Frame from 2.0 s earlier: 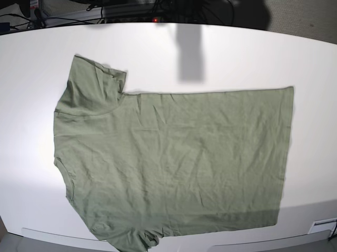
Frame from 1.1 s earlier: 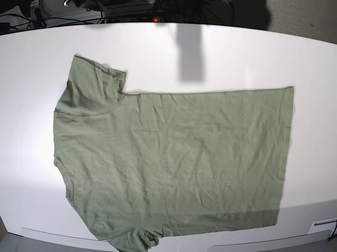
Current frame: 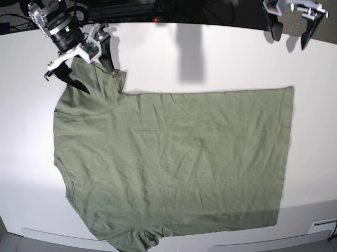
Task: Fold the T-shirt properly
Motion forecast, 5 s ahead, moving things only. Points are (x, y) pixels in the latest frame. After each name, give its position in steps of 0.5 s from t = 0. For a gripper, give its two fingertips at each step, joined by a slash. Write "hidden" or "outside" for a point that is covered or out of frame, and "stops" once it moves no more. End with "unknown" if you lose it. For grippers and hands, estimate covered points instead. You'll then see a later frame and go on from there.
robot's left gripper: (294, 47)/(271, 39) (283, 72)/(271, 55) (279, 89)/(270, 70) (276, 99)/(268, 78) (286, 94)/(278, 75) (285, 97)/(279, 78) (287, 91)/(286, 73) (276, 104)/(272, 85) (277, 105)/(273, 86) (275, 106)/(270, 87) (283, 99)/(280, 86)
robot's right gripper: (113, 67)/(93, 87) (92, 45)/(82, 66) (82, 44)/(71, 65) (82, 45)/(71, 66) (80, 50)/(68, 71) stops

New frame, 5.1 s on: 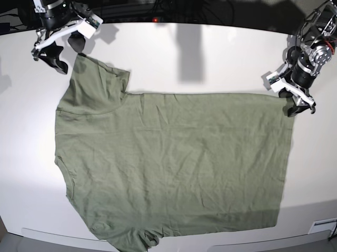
robot's left gripper: (284, 99)/(281, 86) (284, 93)/(284, 92) (284, 93)/(284, 92) (284, 93)/(284, 92) (284, 93)/(284, 92) (284, 93)/(284, 92) (284, 93)/(284, 92) (284, 93)/(284, 92) (284, 93)/(284, 92) (284, 93)/(284, 92) (287, 96)/(287, 95)
robot's right gripper: (81, 50)/(68, 70) (81, 50)/(68, 70) (83, 56)/(67, 76) (91, 48)/(77, 69) (89, 46)/(77, 67) (86, 52)/(74, 73) (76, 48)/(73, 65) (83, 59)/(79, 72) (83, 65)/(83, 65) (82, 63)/(81, 63) (79, 90)/(78, 91)

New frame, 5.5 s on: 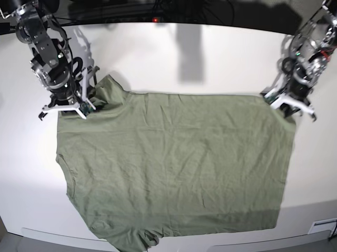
green T-shirt: (168, 161) (168, 169) (167, 175) (171, 185) (172, 186) stops
robot's left gripper: (279, 114)/(278, 113) (279, 138)/(279, 137) (286, 146)/(286, 146) (291, 166)/(291, 166) (269, 162)/(269, 162) (273, 174)/(272, 173) (274, 173)/(273, 173) (272, 175)/(272, 175) (297, 205)/(288, 195) (302, 190)/(290, 183) (277, 194)/(264, 194)
robot's right gripper: (83, 112)/(83, 113) (97, 131)/(96, 132) (98, 152)/(97, 152) (88, 185)/(88, 185) (84, 182)/(84, 183) (89, 196)/(88, 196) (102, 209)/(86, 218) (103, 206)/(87, 214) (101, 200)/(85, 208) (102, 196)/(86, 201) (104, 170)/(88, 171)

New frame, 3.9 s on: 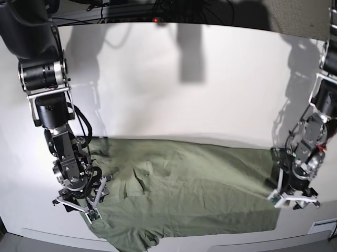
green T-shirt: (172, 190) (172, 189) (172, 189) (172, 188) (172, 184) (172, 169) (174, 147) (173, 125) (169, 110) (166, 101) (166, 101)
robot's left gripper: (291, 205)/(283, 194) (300, 196)/(290, 188) (281, 199)/(268, 197) (272, 160)/(259, 160) (271, 150)/(258, 150) (281, 133)/(269, 131) (287, 100)/(275, 97) (279, 74)/(267, 71) (277, 55)/(264, 52) (277, 51)/(264, 48) (274, 50)/(261, 45)
robot's right gripper: (101, 201)/(85, 208) (101, 199)/(85, 206) (103, 175)/(87, 178) (99, 163)/(83, 164) (104, 148)/(88, 150) (106, 130)/(89, 134) (105, 98)/(89, 104) (92, 71)/(75, 76) (92, 51)/(76, 57) (79, 47)/(62, 53) (77, 54)/(60, 59)

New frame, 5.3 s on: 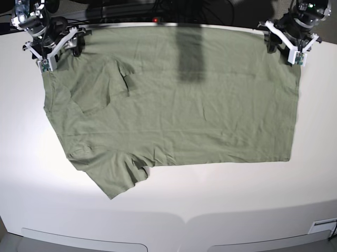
robot's left gripper: (274, 49)/(261, 45) (295, 67)/(281, 63) (297, 90)/(282, 86) (302, 100)/(277, 95) (302, 101)/(277, 97) (308, 146)/(282, 143) (318, 193)/(290, 192) (321, 203)/(292, 203) (328, 235)/(299, 237) (335, 250)/outside outside
robot's right gripper: (77, 55)/(59, 61) (76, 64)/(58, 70) (80, 93)/(60, 99) (87, 93)/(63, 99) (87, 105)/(61, 111) (96, 133)/(71, 140) (95, 186)/(67, 192) (132, 197)/(103, 210) (130, 231)/(99, 245) outside outside

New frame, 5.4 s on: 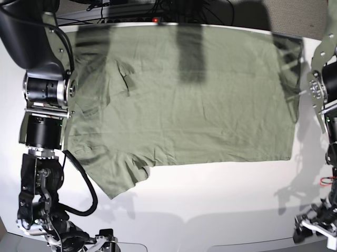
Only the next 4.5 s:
robot's left gripper: (310, 237)/(291, 240) (298, 198)/(279, 195) (307, 183)/(291, 180) (297, 151)/(281, 147) (278, 153)/(262, 151) (274, 153)/(259, 153) (274, 157)/(260, 158) (277, 160)/(263, 161) (281, 151)/(270, 152) (281, 152)/(271, 153)
robot's right gripper: outside (122, 243)/(99, 249) (121, 236)/(99, 243) (122, 231)/(100, 238) (122, 230)/(100, 237) (122, 230)/(100, 237) (122, 230)/(100, 237) (122, 230)/(99, 236) (121, 228)/(99, 235) (121, 225)/(98, 232)

